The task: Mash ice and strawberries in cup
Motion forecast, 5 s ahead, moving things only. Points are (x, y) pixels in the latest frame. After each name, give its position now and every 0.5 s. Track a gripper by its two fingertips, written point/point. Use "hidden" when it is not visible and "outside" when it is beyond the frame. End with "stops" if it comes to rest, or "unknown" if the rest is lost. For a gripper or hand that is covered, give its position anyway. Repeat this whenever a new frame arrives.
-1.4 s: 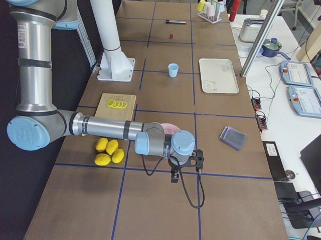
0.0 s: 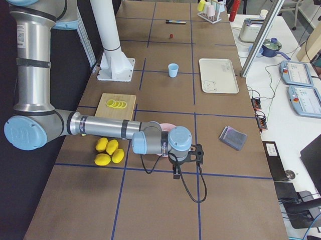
clear ice cube: hidden hidden hidden (156, 140) (156, 140) (156, 140) (157, 138) (157, 137) (157, 135) (160, 120) (165, 95)
robot's right gripper: (176, 156)/(176, 174) (176, 154)/(176, 171) (176, 138)/(174, 154) (173, 127)/(168, 140) (170, 124)/(163, 136) (165, 127)/(159, 139) (164, 130)/(158, 140) (163, 133)/(159, 139) (162, 134)/(160, 138) (166, 119)/(164, 123) (177, 84)/(175, 88)

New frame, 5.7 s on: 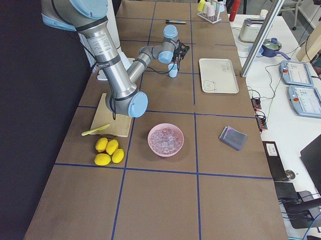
robot's right gripper: (177, 57)/(175, 60) (175, 58)/(173, 61) (175, 61)/(172, 64) (177, 59)/(172, 66) (180, 73)/(175, 82) (174, 104)/(173, 115) (169, 120)/(173, 133) (168, 127)/(174, 139) (166, 132)/(173, 143) stops

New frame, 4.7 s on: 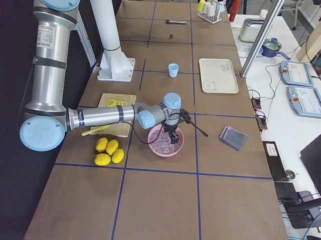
clear ice cube: (174, 141) (174, 141) (174, 134) (176, 113) (179, 92) hidden hidden hidden hidden hidden hidden
robot's right gripper: (166, 132)/(172, 143) (167, 135)/(171, 142) (168, 135)/(170, 138) (173, 116)/(175, 119) (177, 87)/(177, 90) (175, 67)/(174, 69) (173, 63)/(173, 65) (173, 61)/(171, 67) (175, 58)/(172, 68) (178, 76)/(175, 88) (171, 111)/(172, 125)

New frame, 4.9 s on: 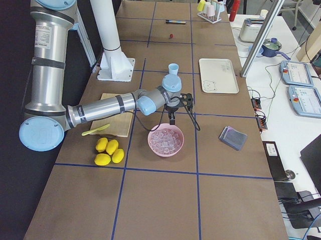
clear ice cube: (169, 146) (169, 146) (169, 146) (169, 146) (169, 143) (169, 139) (171, 124) (174, 89) (174, 71) (174, 63) hidden
robot's right gripper: (172, 108)/(172, 121) (168, 124)/(171, 138) (167, 129)/(171, 143) (164, 133)/(168, 146) (163, 136)/(166, 148) (163, 142)/(164, 146) (171, 120)/(172, 123) (177, 81)/(176, 84) (177, 64)/(176, 67) (177, 61)/(176, 63) (176, 62)/(175, 64)

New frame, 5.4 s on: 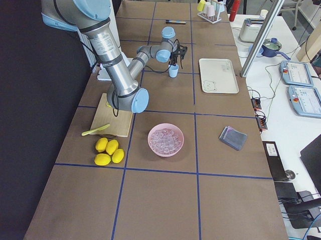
robot's left gripper: outside outside (173, 5)/(170, 8) (174, 17)/(173, 21) (173, 27)/(171, 32) (170, 31)/(169, 37) (170, 32)/(169, 37) (171, 32)/(170, 37) (171, 32)/(170, 37) (171, 33)/(170, 37) (172, 35)/(172, 37)
robot's right gripper: (176, 62)/(175, 65) (176, 60)/(172, 68) (180, 71)/(176, 83) (180, 93)/(179, 107) (180, 98)/(179, 112) stops

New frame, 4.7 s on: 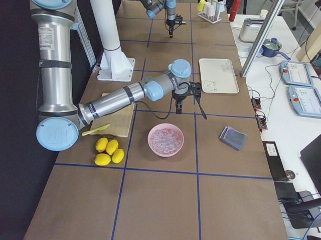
red strawberry: (172, 36) (172, 43) (172, 51) (172, 57) hidden hidden hidden hidden hidden hidden hidden
robot's left gripper: (171, 34)/(171, 37) (174, 37)/(174, 39) (171, 51)/(171, 53) (172, 58)/(173, 58) (173, 61)/(173, 61) (174, 61)/(175, 62) (174, 55)/(175, 55) (178, 33)/(178, 33) (183, 14)/(182, 16) stops

